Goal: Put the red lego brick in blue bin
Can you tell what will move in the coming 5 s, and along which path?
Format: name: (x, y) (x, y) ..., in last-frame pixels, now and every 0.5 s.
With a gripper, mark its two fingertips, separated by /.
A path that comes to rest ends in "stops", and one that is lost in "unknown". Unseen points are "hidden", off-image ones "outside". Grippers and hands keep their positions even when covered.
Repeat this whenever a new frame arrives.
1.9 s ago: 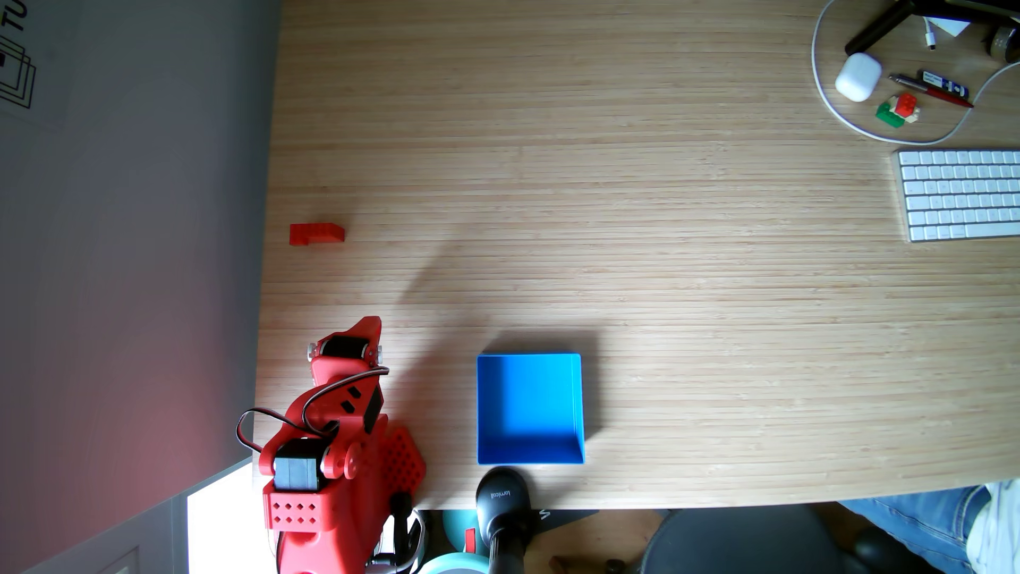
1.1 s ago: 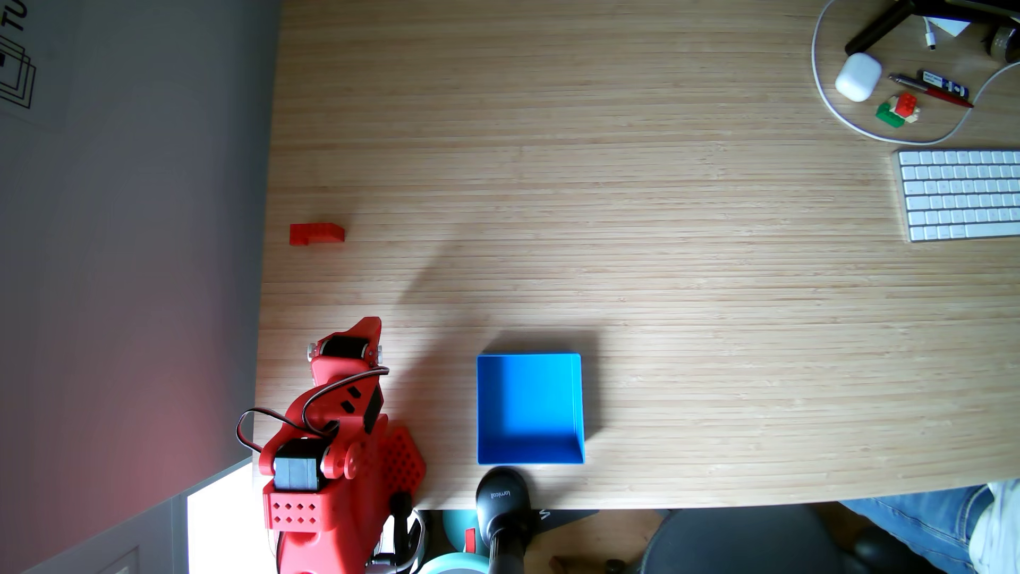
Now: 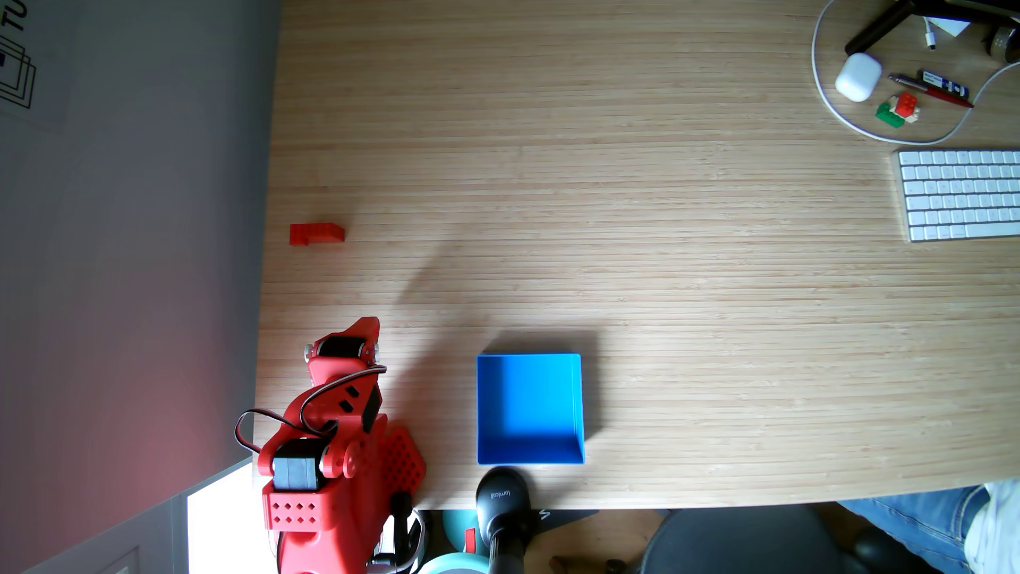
red lego brick: (317, 233) (317, 233) (317, 233) (317, 233) (317, 233) (317, 233) (317, 233) (317, 233) (317, 241) (316, 251) (320, 259)
red robot gripper: (375, 317)/(371, 327) (375, 317)/(371, 327) (375, 317)/(371, 327) (375, 314)/(371, 327) (350, 256)/(344, 292) (322, 210)/(320, 267) (304, 195)/(306, 260) (311, 210)/(306, 263) (320, 228)/(314, 266) (323, 238)/(317, 268) (328, 246)/(322, 274)

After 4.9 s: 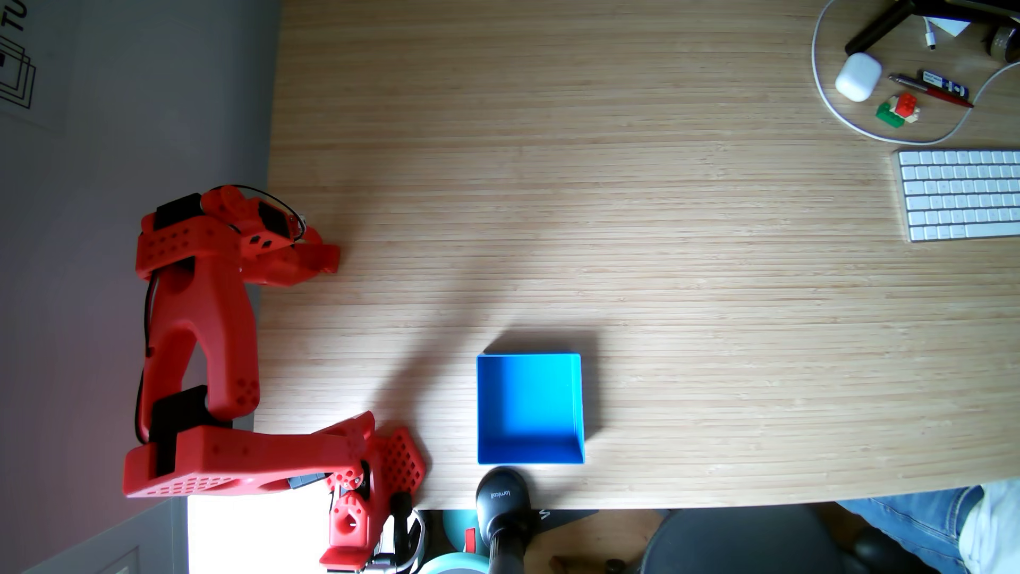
red lego brick: (314, 257) (345, 269) (379, 291) (423, 348) (465, 394) (489, 391) (492, 381) hidden (492, 381) stops
red robot gripper: (322, 244)/(316, 271) (355, 255)/(348, 285) (389, 275)/(382, 307) (433, 336)/(420, 361) (473, 385)/(457, 403) (499, 388)/(480, 402) (512, 392)/(483, 399) (501, 373)/(467, 381) (412, 307)/(390, 341) (356, 282)/(346, 325) (353, 301)/(345, 330)

